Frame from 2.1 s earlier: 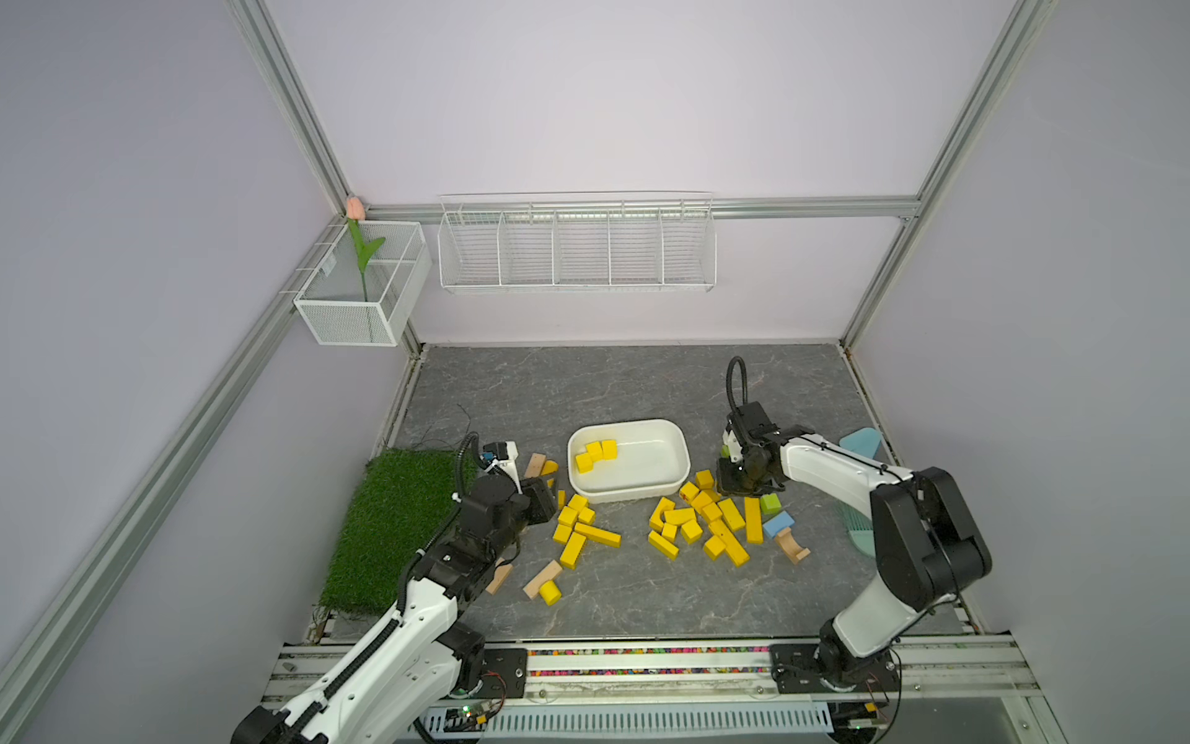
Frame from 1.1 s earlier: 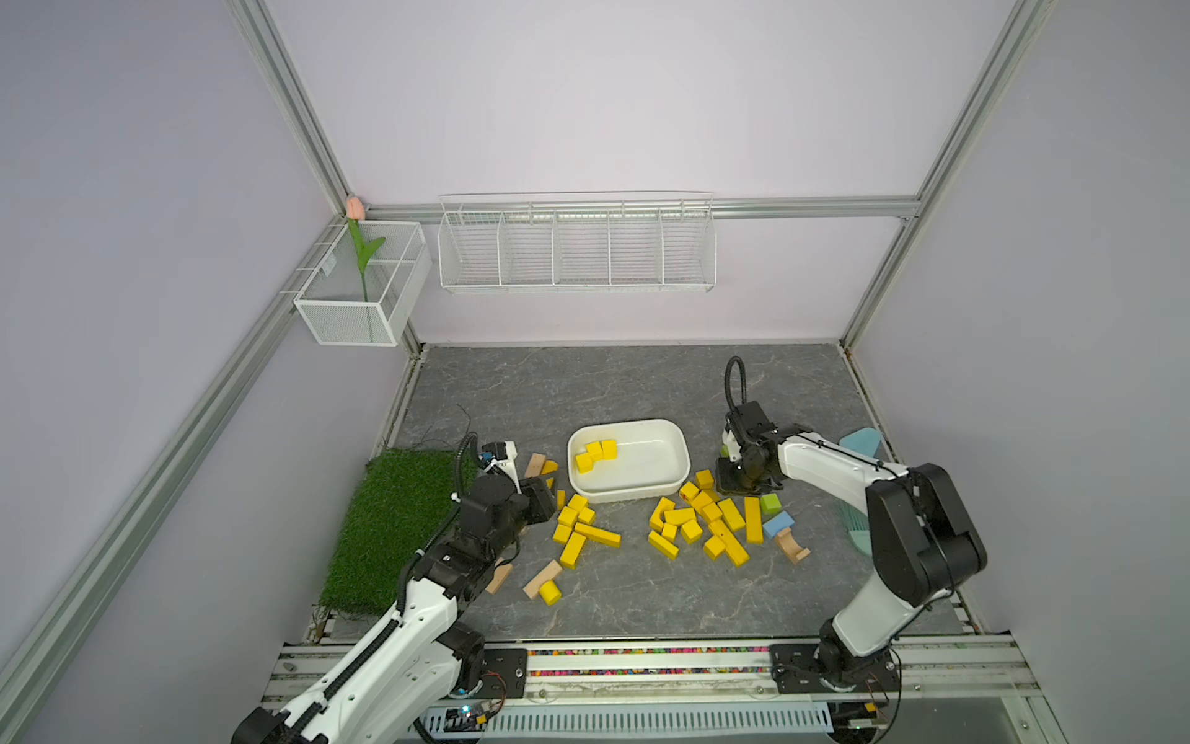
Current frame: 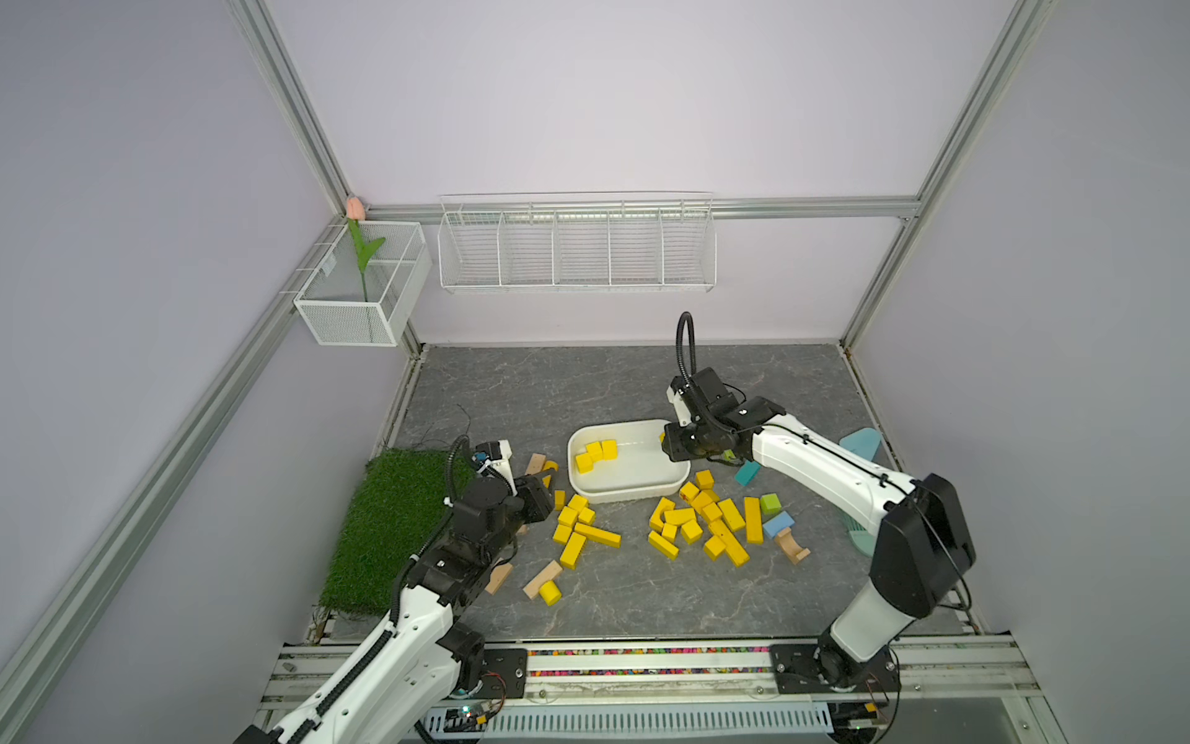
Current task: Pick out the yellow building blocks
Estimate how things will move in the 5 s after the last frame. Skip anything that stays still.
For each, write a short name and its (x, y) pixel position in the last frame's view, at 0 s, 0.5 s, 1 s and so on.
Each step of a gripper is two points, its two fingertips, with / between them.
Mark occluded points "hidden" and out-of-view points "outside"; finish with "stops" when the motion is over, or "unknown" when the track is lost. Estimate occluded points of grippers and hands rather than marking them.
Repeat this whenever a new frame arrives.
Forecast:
small yellow cube: (667, 439) (645, 443) hidden hidden hidden hidden hidden hidden (623, 450) stops
robot's right gripper: (664, 445)/(677, 443) (640, 452)/(652, 451) (624, 449)/(636, 448) (615, 440)/(627, 440) (616, 442)/(628, 442) (614, 441)/(627, 440) (611, 440)/(625, 440) (609, 440)/(627, 440) (606, 440)/(630, 440) (608, 445)/(632, 445) (631, 438)/(656, 437)

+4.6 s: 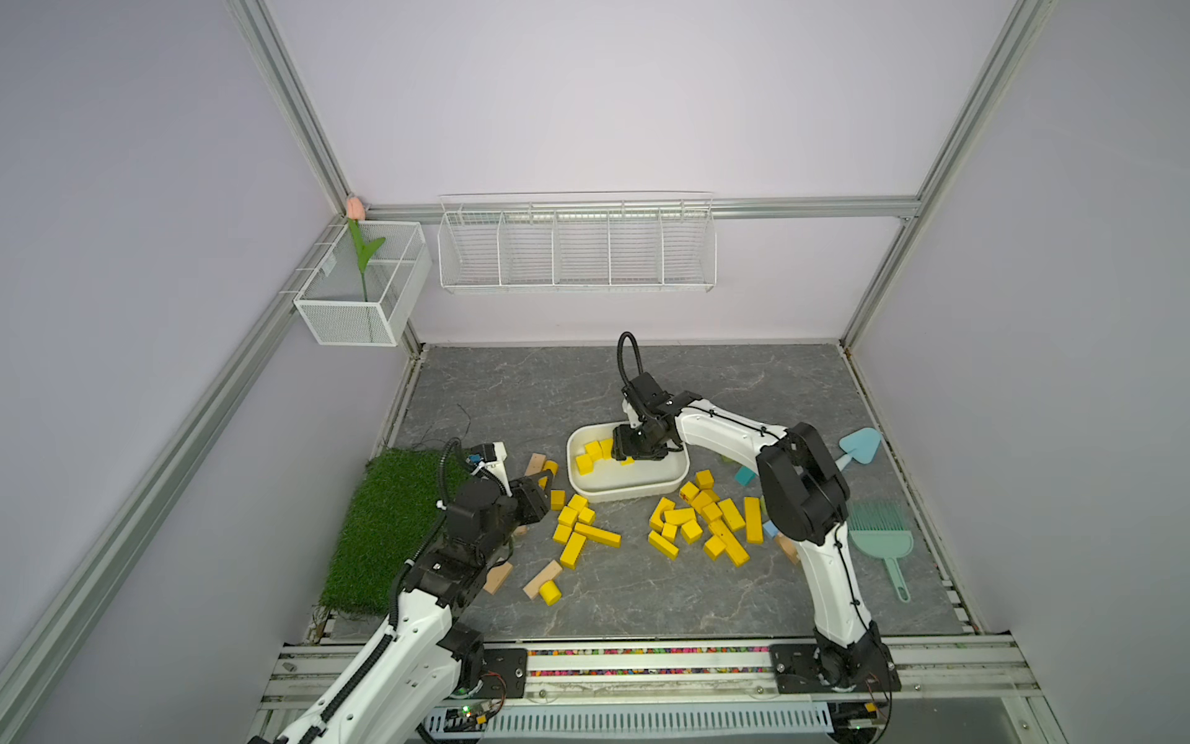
long yellow block: (753, 519) (753, 519) (753, 519) (753, 519) hidden hidden hidden (733, 476) (696, 445) (663, 450) (646, 455)
robot's right gripper: (611, 451)/(635, 451) (644, 436)/(669, 434) (740, 490)/(768, 492) (742, 527)/(766, 531) (742, 532)/(763, 537) (745, 535)/(762, 539) (746, 530)/(760, 533) (733, 493)/(747, 493) (689, 464)/(702, 462) (656, 463)/(671, 461) (643, 465)/(657, 463)

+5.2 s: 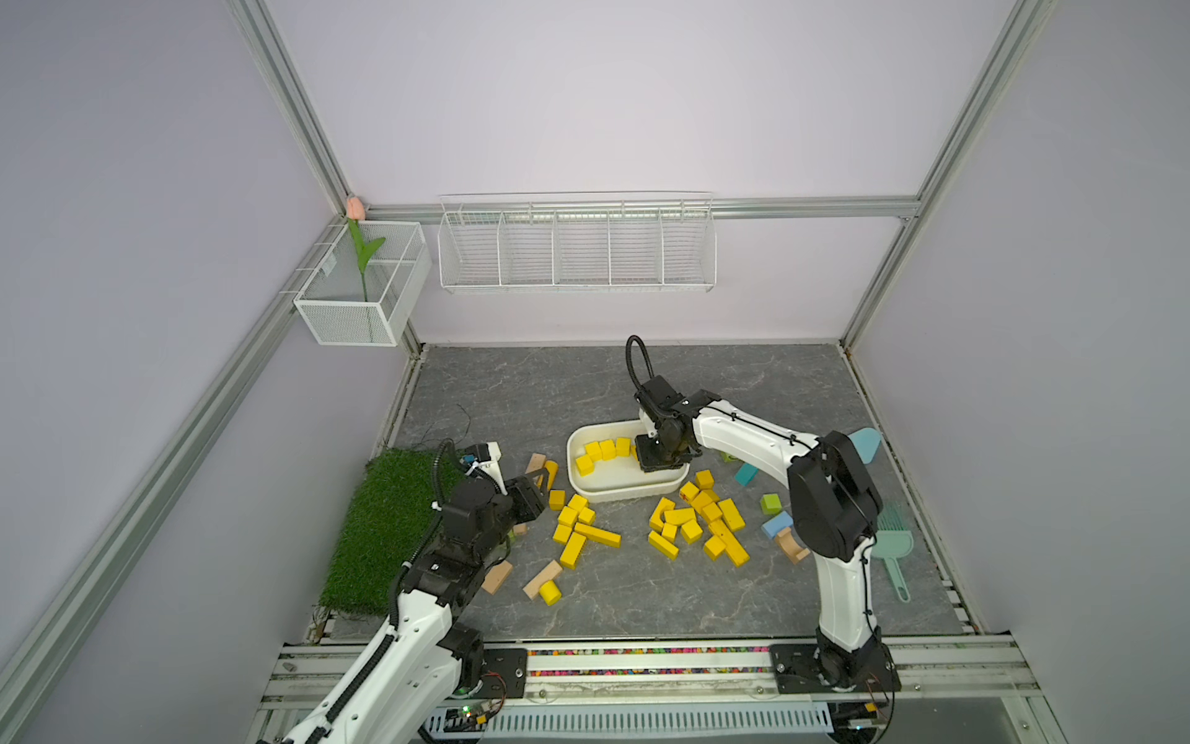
robot's right gripper: (641, 464)/(655, 462) (639, 463)/(653, 461) (636, 462)/(650, 461) (632, 459)/(650, 457) (664, 447)/(684, 446) (698, 471)/(718, 471) (705, 490)/(725, 490) (711, 505)/(731, 505) (713, 517)/(735, 518) (710, 526)/(732, 528) (702, 541)/(723, 542)

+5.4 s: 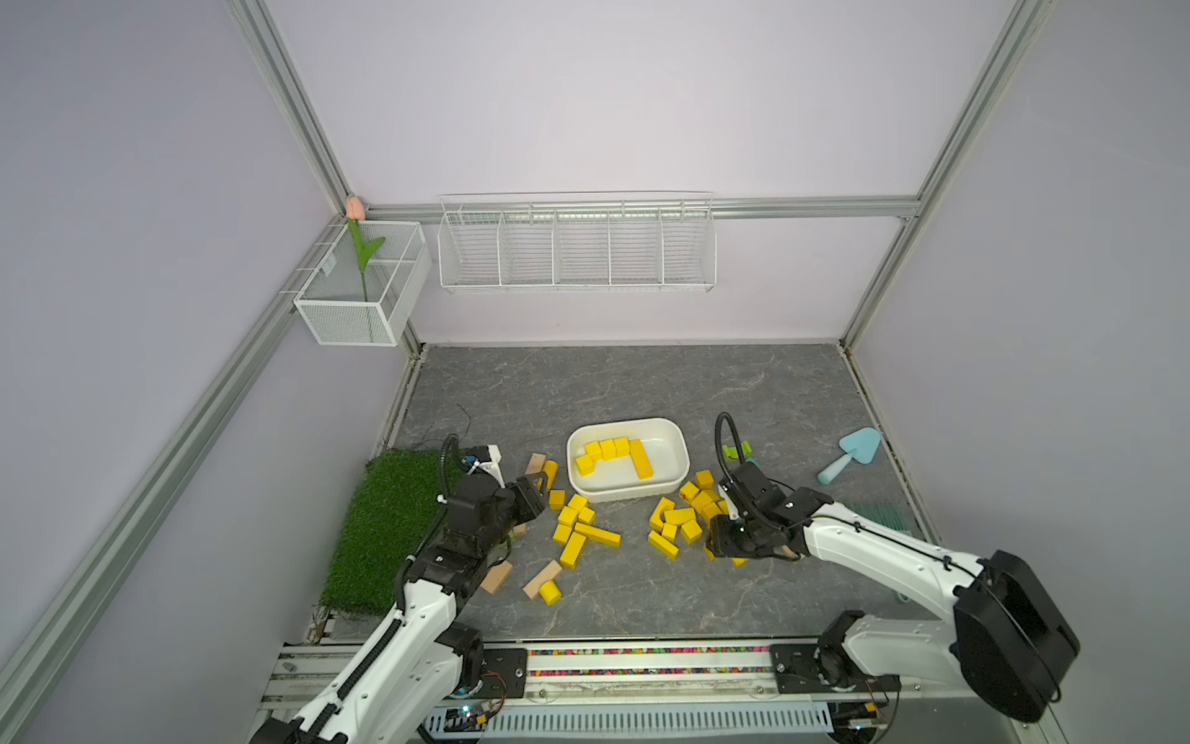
robot's right gripper: (708, 543)/(730, 544) (702, 544)/(724, 543) (705, 543)/(728, 541) (706, 544)/(730, 543) (704, 545)/(724, 543) (705, 544)/(719, 543) (707, 534)/(721, 533) (683, 472)/(697, 471) (660, 447)/(673, 445) (652, 441)/(664, 439) (644, 434)/(656, 431)

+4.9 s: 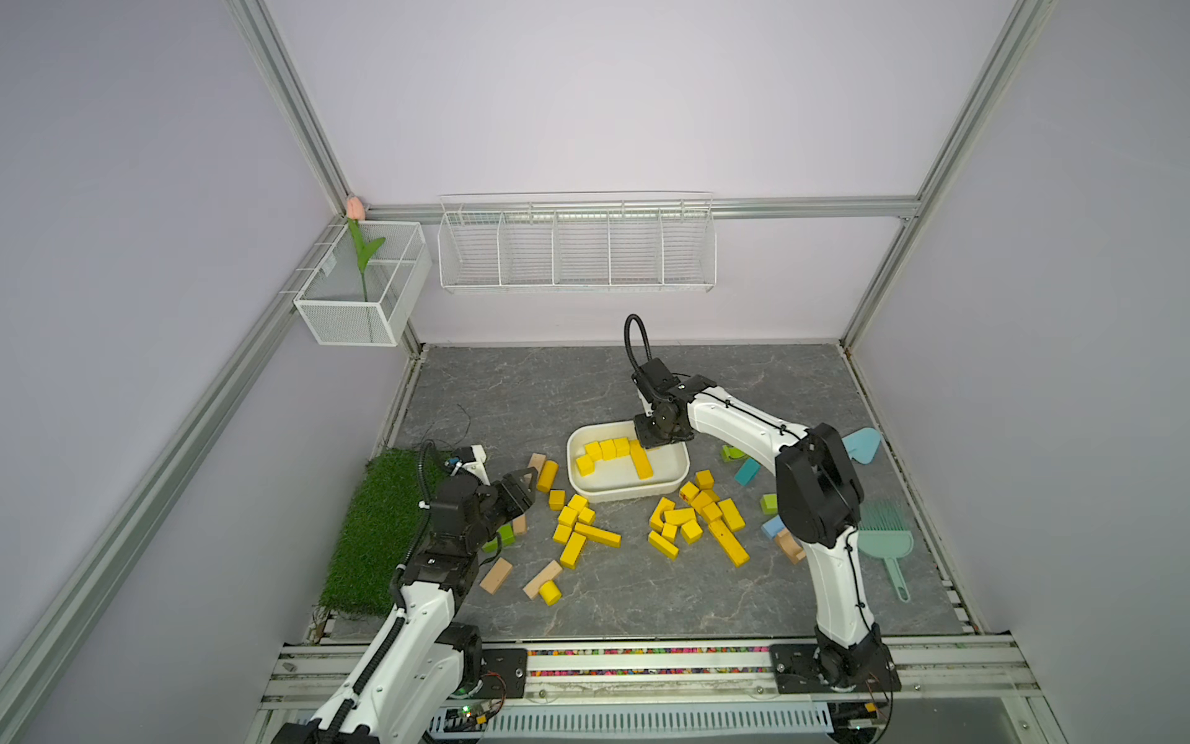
robot's left gripper: (517, 482)/(535, 471) (516, 480)/(534, 469) (517, 482)/(535, 471) (516, 482)/(534, 471) (517, 483)/(534, 472) (516, 484)/(532, 472) (515, 485)/(532, 473) (527, 484)/(545, 476) (538, 492)/(559, 486) (544, 528)/(567, 523) (554, 520)/(576, 517)
robot's right gripper: (644, 435)/(656, 433) (643, 434)/(655, 432) (640, 432)/(652, 430) (635, 433)/(652, 431) (651, 423)/(670, 421) (694, 470)/(712, 467) (712, 515)/(732, 514) stops

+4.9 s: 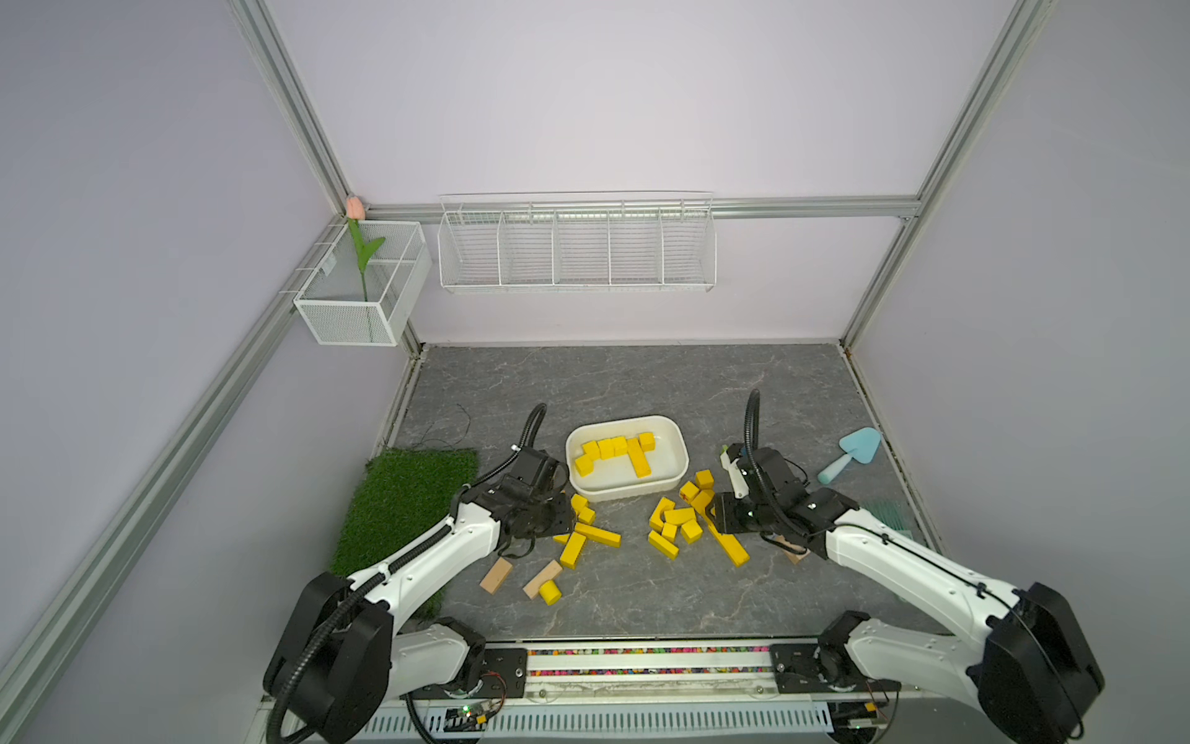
robot's left gripper: (553, 521)/(575, 518) (558, 523)/(579, 522) (561, 524)/(577, 522) (563, 523)/(577, 522) (559, 516)/(572, 515) (589, 477)/(602, 476) (636, 467)/(649, 467) (656, 456)/(669, 456) (664, 462)/(676, 462) (671, 453)/(683, 453) (658, 457)/(670, 457)

